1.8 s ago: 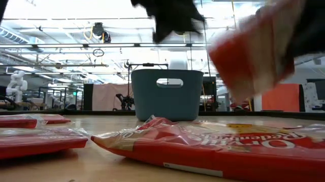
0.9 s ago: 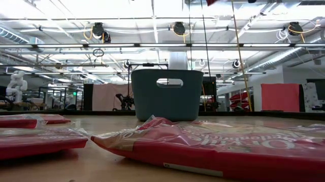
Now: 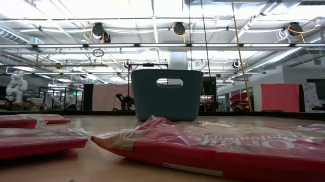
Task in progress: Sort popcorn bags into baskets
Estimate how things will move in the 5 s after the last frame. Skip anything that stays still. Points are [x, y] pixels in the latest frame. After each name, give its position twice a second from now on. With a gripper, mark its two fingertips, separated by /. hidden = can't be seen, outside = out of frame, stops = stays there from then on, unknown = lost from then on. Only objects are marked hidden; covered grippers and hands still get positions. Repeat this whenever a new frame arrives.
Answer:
red popcorn bag: hidden hidden hidden [168, 7] [165, 9] [166, 32] [165, 62] [161, 78] [163, 90] [165, 93] [167, 99]
robot's left gripper: outside outside outside outside outside [166, 17]/[167, 17] [170, 56]/[170, 56] [169, 70]/[169, 70] [168, 80]/[168, 80] [168, 85]/[168, 86] [167, 84]/[169, 88]
robot's right gripper: outside outside outside outside [196, 19]/[196, 27] [201, 22]/[202, 29] [203, 19]/[203, 27] [204, 23]/[205, 31] stops

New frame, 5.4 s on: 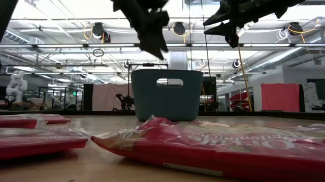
red popcorn bag: [319, 133] [319, 133] [319, 133] [319, 133] [319, 133] [319, 133] [319, 133] [319, 133] [319, 132] [299, 108] [269, 81]
robot's left gripper: [163, 61]/[167, 54] [155, 6]/outside outside outside outside outside outside outside outside outside outside
robot's right gripper: [203, 25]/[204, 32] [203, 26]/[204, 33] [203, 23]/[204, 31] [219, 3]/[218, 15] outside outside outside outside outside outside [278, 62]/[278, 62]

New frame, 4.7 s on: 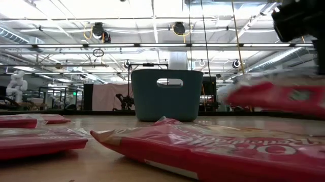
red popcorn bag: [288, 96] [258, 70] [234, 43] [214, 18] [204, 7] [189, 1] [181, 2] [179, 3] [176, 4] [181, 1] [181, 0]
robot's left gripper: outside [185, 14]/outside [189, 24]/[199, 1] [201, 7]/[202, 4] outside outside outside outside outside outside outside
robot's right gripper: outside [261, 53]/[261, 53] [232, 21]/[232, 21] [224, 8]/[224, 8] outside outside outside outside outside [184, 0]/[184, 1] outside

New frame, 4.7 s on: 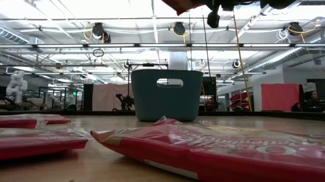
red popcorn bag: [183, 0] [180, 0] [178, 0] hidden [213, 0] [224, 1] [213, 1] [182, 1] [158, 3] [161, 2] [163, 2]
robot's left gripper: outside outside outside [167, 11]/outside [195, 2]/outside outside outside outside [153, 1]/outside [156, 0]/outside outside
robot's right gripper: outside outside outside outside outside outside outside/[194, 9] outside outside outside outside

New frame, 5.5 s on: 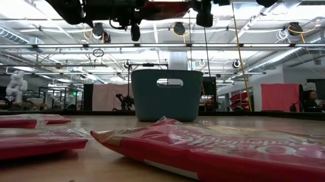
red popcorn bag: [161, 10] [164, 10] [165, 12] [164, 15] [164, 19] [161, 16] [159, 12] [156, 8] [162, 43] [165, 68] [165, 83]
robot's left gripper: [160, 9]/[160, 6] [159, 8]/[159, 6] [160, 9]/[160, 7] [160, 16]/[160, 14] [159, 18]/[159, 16] [160, 15]/[160, 13] [157, 16]/[155, 3] [141, 27]/[140, 8] [126, 24]/[127, 2] [126, 26]/[129, 4] [125, 29]/[129, 7]
robot's right gripper: outside/[181, 4] outside outside [166, 11]/[165, 5] [167, 18]/[166, 13] [165, 22]/[164, 18] [165, 13]/[165, 12] [158, 4]/[159, 4] [168, 42]/[168, 42] [170, 74]/[170, 74] [170, 80]/[169, 80]

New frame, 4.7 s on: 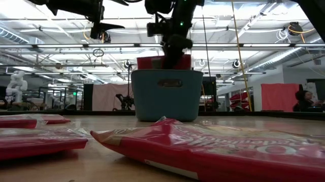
red popcorn bag: [164, 72] [166, 90] [166, 87] [166, 85] [166, 84] [164, 85] [163, 84] [162, 84] [162, 86] hidden hidden
robot's right gripper: [167, 74]/[167, 74] [172, 84]/[171, 83] [170, 78]/[169, 77] [168, 75]/[168, 75] [167, 75]/[167, 75] [166, 72]/[166, 73] [167, 74]/[167, 74] [165, 73]/[165, 73] [166, 72]/[166, 74] [177, 81]/[177, 83] [172, 93]/[173, 94]

